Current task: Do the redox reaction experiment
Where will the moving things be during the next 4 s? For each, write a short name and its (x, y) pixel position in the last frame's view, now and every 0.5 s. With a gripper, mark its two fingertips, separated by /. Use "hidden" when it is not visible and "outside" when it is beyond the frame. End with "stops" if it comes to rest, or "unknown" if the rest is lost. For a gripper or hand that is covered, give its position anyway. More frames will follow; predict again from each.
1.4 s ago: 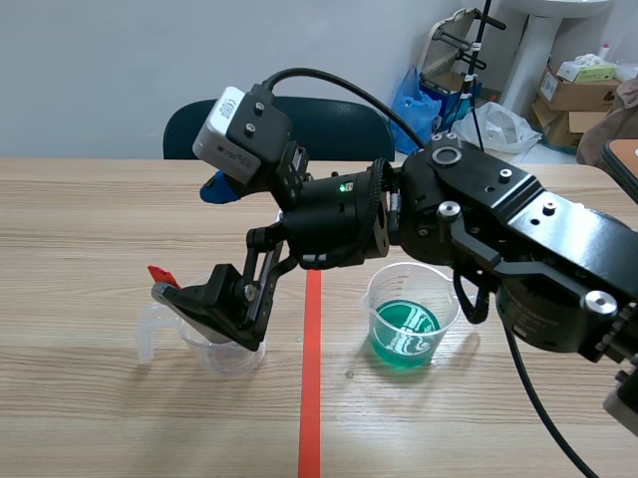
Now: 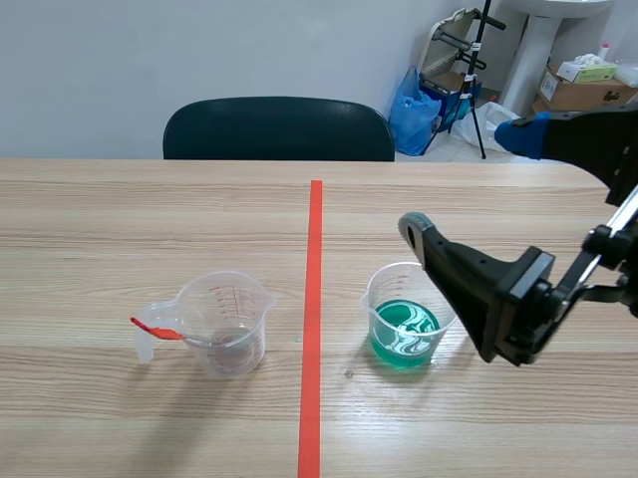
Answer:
robot's left gripper: outside outside outside outside/(41, 431) outside/(44, 416) stops

